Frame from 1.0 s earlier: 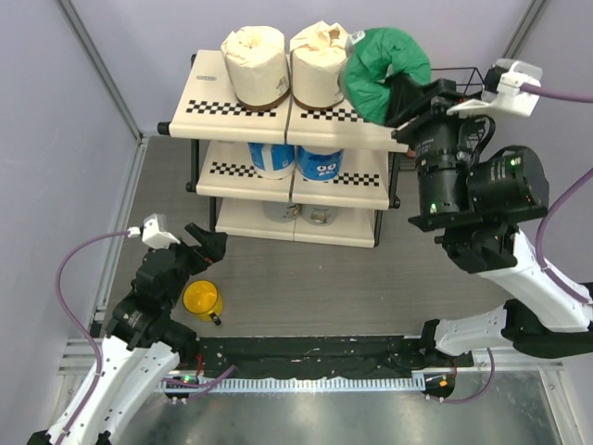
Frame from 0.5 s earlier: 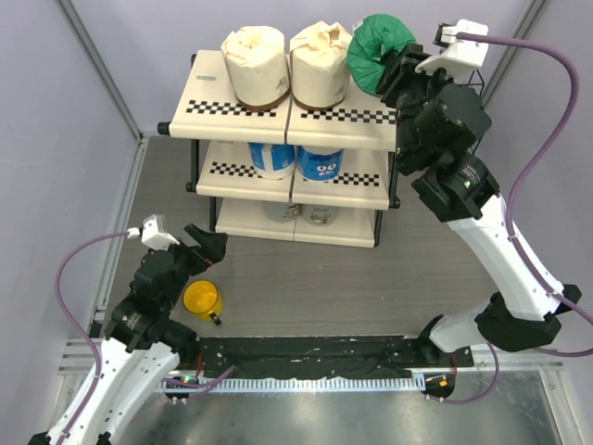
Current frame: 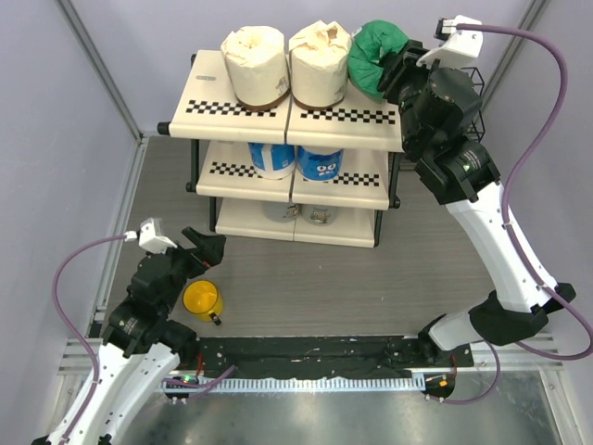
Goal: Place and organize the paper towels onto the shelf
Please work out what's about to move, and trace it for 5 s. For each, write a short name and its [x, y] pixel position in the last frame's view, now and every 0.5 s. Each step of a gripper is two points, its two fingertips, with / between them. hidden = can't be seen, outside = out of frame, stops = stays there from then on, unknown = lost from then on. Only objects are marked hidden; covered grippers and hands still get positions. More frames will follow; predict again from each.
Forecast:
green wrapped paper roll: [379, 59] [366, 58] [365, 63] [370, 71] [370, 71] [366, 70] [369, 65] stops
cream wrapped paper roll with flat top: [257, 68] [246, 68] stops
cream wrapped paper roll with peaked top: [319, 66] [306, 65] stops
robot's right gripper: [393, 57]/[410, 62] [378, 55]/[395, 58] [376, 59]/[393, 62] [384, 67]/[401, 70] [383, 68]/[403, 72] [375, 58]/[399, 63] [377, 47]/[407, 54] [408, 94]/[440, 102] [417, 63]/[451, 78] [416, 50]/[447, 61] [391, 56]/[419, 63]

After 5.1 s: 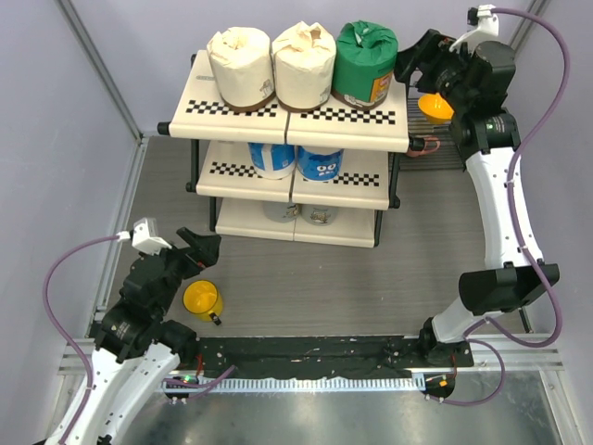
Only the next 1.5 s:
robot's left gripper: [192, 247]/[218, 235] [186, 241]/[215, 230] [189, 241]/[219, 230] [179, 251]/[206, 241]
robot's right gripper: [391, 58]/[419, 64] [450, 81]/[483, 97] [437, 172]/[469, 186] [423, 222]/[449, 236]

